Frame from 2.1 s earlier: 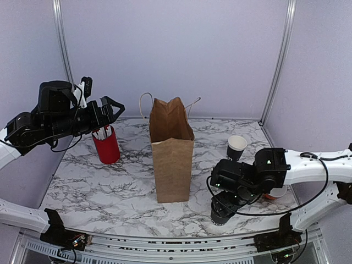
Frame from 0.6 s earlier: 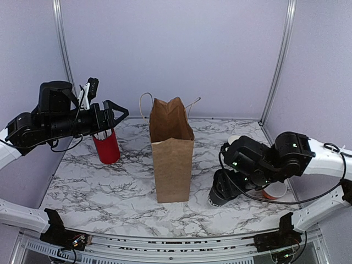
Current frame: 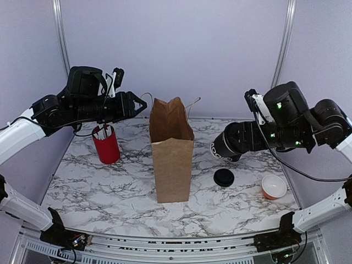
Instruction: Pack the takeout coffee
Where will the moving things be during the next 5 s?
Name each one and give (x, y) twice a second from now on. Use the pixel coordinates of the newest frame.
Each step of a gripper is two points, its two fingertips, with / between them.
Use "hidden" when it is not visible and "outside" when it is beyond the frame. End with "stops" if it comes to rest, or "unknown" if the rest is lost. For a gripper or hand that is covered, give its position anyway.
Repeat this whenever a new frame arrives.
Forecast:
black lidded coffee cup: (228, 142) (226, 103) (195, 95) (172, 109) (162, 128) (162, 140) (163, 150) hidden hidden hidden hidden
brown paper bag: (172, 150) (172, 150) (172, 156) (171, 160) stops
robot's left gripper: (135, 109)/(146, 105) (147, 106)/(147, 106) (159, 110)/(159, 110) (156, 125)/(156, 125) (150, 126)/(150, 126) (143, 128)/(143, 128) (140, 130)/(140, 130) (139, 130)/(139, 130) (138, 130)/(138, 130) (137, 130)/(137, 130) (135, 132)/(135, 132)
robot's right gripper: (230, 136)/(248, 134) (233, 97)/(251, 97) (205, 75)/(222, 75) (178, 99)/(197, 96) (160, 124)/(178, 117) (158, 138)/(175, 130) (158, 148)/(174, 139) (163, 160)/(177, 150) (167, 173)/(181, 163) (167, 177)/(180, 167) (167, 177)/(180, 167)

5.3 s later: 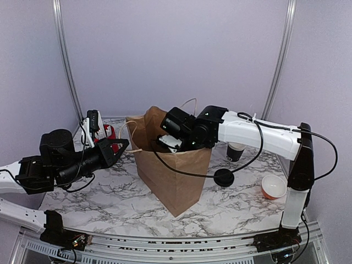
robot's left gripper: (127, 142)/(127, 142) (127, 143)/(127, 143) (127, 142)/(127, 142) (135, 137)/(135, 137) (140, 137)/(140, 137) (139, 132)/(139, 132) (142, 129)/(142, 129) stops
robot's right gripper: (168, 176)/(181, 166) (168, 174)/(182, 164) (171, 179)/(184, 169) (170, 179)/(183, 169) (168, 179)/(181, 169) (168, 178)/(182, 167) (170, 175)/(183, 165) (168, 175)/(185, 161) (164, 167)/(184, 152) (160, 154)/(182, 141) (155, 134)/(179, 123)

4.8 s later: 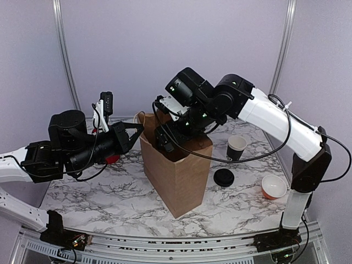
white paper-wrapped straw: hidden hidden hidden (103, 142) (103, 142) (103, 142) (103, 142) (103, 142) (102, 142) (100, 139) (98, 135)
robot's left gripper: (143, 127)/(143, 127) (140, 125)/(145, 123) (125, 120)/(140, 113) (98, 117)/(116, 107) (66, 123)/(87, 111) (72, 140)/(91, 129) (80, 143)/(98, 134) (85, 138)/(96, 133) (91, 130)/(93, 129) (91, 125)/(91, 125) (85, 119)/(85, 119)
robot's right gripper: (157, 146)/(180, 134) (155, 108)/(180, 101) (171, 90)/(197, 85) (204, 90)/(228, 89) (215, 97)/(239, 98) (228, 97)/(250, 99) (238, 97)/(258, 101) (237, 99)/(257, 103) (237, 99)/(257, 104) (237, 101)/(257, 105) (235, 102)/(255, 106)

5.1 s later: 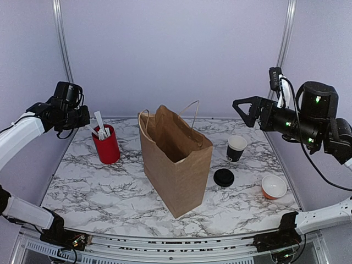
white paper-wrapped straw: (97, 135) (90, 118) (82, 101) (103, 85) (129, 87) (141, 103) (143, 109) (144, 112) hidden hidden hidden
robot's left gripper: (84, 119)/(84, 119) (70, 109)/(70, 109) (59, 92)/(59, 92) (81, 72)/(81, 72) (110, 71)/(110, 71) (130, 88)/(130, 88) (133, 94)/(133, 94) (127, 92)/(140, 97) (116, 87)/(140, 94) (78, 100)/(101, 96) (78, 138)/(98, 131)
robot's right gripper: (235, 102)/(255, 106) (229, 105)/(250, 108) (227, 104)/(248, 106) (231, 102)/(252, 105) (234, 101)/(254, 106) (234, 103)/(254, 107) (234, 103)/(254, 107) (233, 103)/(253, 107) (232, 104)/(253, 108) (228, 120)/(250, 122) (246, 138)/(266, 143)

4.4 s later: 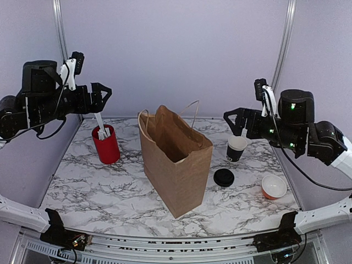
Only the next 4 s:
robot's left gripper: (86, 92)/(111, 91) (77, 130)/(98, 123) (81, 151)/(99, 144) (77, 153)/(95, 145) (74, 152)/(93, 145) (55, 153)/(74, 144) (55, 155)/(73, 148) (62, 152)/(81, 147) (62, 149)/(81, 145)
robot's right gripper: (226, 114)/(248, 116) (238, 137)/(258, 140) (260, 144)/(280, 150) (269, 150)/(287, 155) (261, 148)/(280, 150) stops

